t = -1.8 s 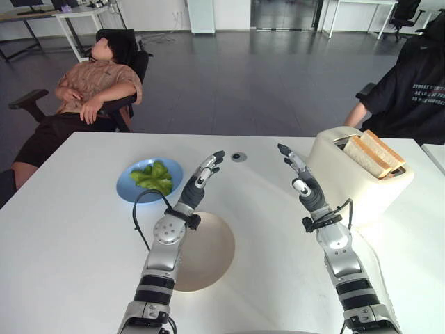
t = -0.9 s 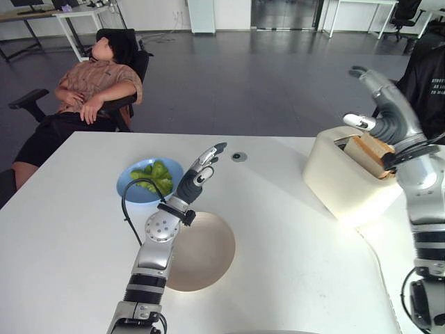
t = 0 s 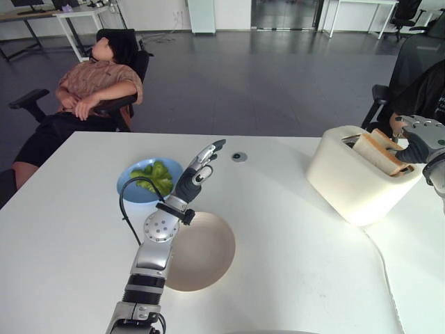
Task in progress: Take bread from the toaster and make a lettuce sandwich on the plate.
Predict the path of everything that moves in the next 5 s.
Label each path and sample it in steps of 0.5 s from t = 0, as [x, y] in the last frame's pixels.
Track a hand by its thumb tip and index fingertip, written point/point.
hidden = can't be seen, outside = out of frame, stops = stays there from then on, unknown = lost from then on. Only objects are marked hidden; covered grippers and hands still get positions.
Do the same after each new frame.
white bread slice: [387, 154] [372, 145] [313, 143] [229, 187] [194, 233] [191, 249] stops
white bread slice: [375, 160] [362, 162] hidden [359, 161] stops
cream toaster: [363, 175] [351, 176] stops
left robot hand: [210, 168]/[225, 141] [204, 165]/[218, 138] [198, 159]/[202, 128] [170, 144]/[157, 108] [155, 146]/[135, 110] [157, 160]/[139, 130] [154, 173]/[143, 152] [150, 186]/[147, 174] [160, 188]/[149, 171] [170, 190]/[152, 168] [169, 181]/[151, 157]
right robot hand: [389, 151]/[396, 132] [375, 141]/[381, 122] [317, 136]/[321, 116] [235, 176]/[236, 160] [207, 197]/[203, 187] [211, 189]/[201, 182] [214, 183]/[202, 175] [218, 177]/[202, 168] [217, 178]/[202, 169] stops

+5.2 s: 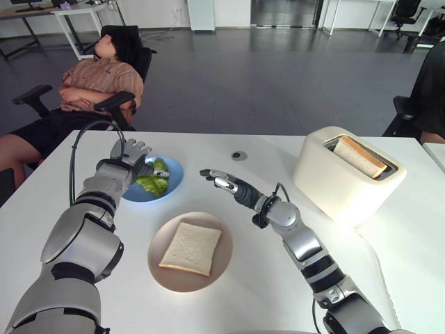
white bread slice: [359, 161] [359, 161] [359, 161] [359, 161] [359, 161] [359, 161] [359, 161] [359, 161] [359, 161] [357, 134] [355, 88]
green lettuce leaf: [150, 177] [151, 177] [146, 173] [160, 187] [173, 200] [189, 219] [195, 237] [194, 244] stops
left robot hand: [168, 175]/[151, 149] [168, 191]/[150, 168] [152, 188]/[152, 177] [162, 194]/[168, 180] [173, 200]/[184, 183] [188, 216]/[201, 205] [193, 242]/[204, 230] [202, 212]/[207, 185] [179, 159]/[186, 136] [172, 141]/[180, 119] [177, 145]/[184, 125]
right robot hand: [216, 181]/[200, 172] [217, 182]/[202, 173] [218, 180]/[202, 170] [223, 175]/[208, 165] [228, 170]/[214, 160] [232, 166]/[217, 157] [232, 166]/[217, 157] [245, 152]/[230, 142] [315, 150]/[325, 125] [351, 126]/[369, 97] [364, 87]/[379, 63]

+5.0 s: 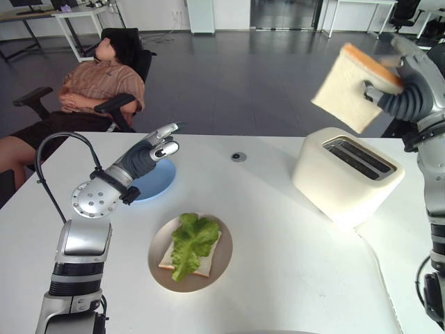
white bread slice: [191, 249] [191, 249] [191, 249] [193, 246] [197, 238] [201, 229] [202, 225] [202, 225] [202, 225] [211, 213] [232, 187]
white bread slice: [355, 88] [221, 185] [195, 239] [195, 238] [198, 231] [201, 222] [203, 218] [203, 218] [203, 218] [212, 207] [233, 182]
green lettuce leaf: [194, 244] [194, 244] [194, 244] [195, 242] [198, 233] [202, 221] [202, 216] [202, 215] [202, 215] [212, 205] [232, 180]
beige plate: [191, 252] [191, 252] [191, 252] [193, 249] [196, 241] [200, 231] [200, 227] [200, 227] [200, 227] [210, 215] [230, 189]
left robot hand: [177, 145]/[184, 125] [152, 127]/[159, 104] [148, 122]/[154, 98] [193, 239]/[222, 230] [207, 248]/[234, 246] [215, 229]/[233, 234] [209, 212]/[232, 223] [180, 258]/[192, 264] [153, 283]/[161, 282] [184, 263]/[191, 259] [209, 225]/[213, 221]
right robot hand: [364, 87]/[379, 63] [232, 174]/[226, 155] [202, 225]/[197, 211] [200, 226]/[195, 211] [206, 203]/[198, 193] [214, 175]/[203, 171] [233, 141]/[215, 140] [245, 223]/[238, 223] [264, 291]/[254, 285] [266, 289]/[255, 282] [244, 243]/[238, 239]

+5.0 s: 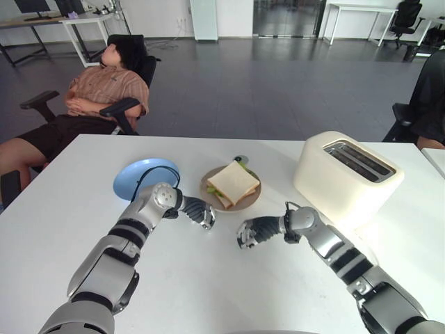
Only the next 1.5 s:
white bread slice: [232, 187] [239, 177] stops
white bread slice: [233, 182] [241, 173] stops
green lettuce leaf: [232, 180] [239, 172] stops
beige plate: [230, 189] [238, 180] stops
left robot hand: [209, 225]/[213, 221] [224, 215]/[228, 211] [203, 188]/[223, 168] [155, 166]/[193, 132]
right robot hand: [244, 243]/[238, 239] [244, 212]/[240, 208] [291, 177]/[270, 154] [343, 166]/[306, 120]

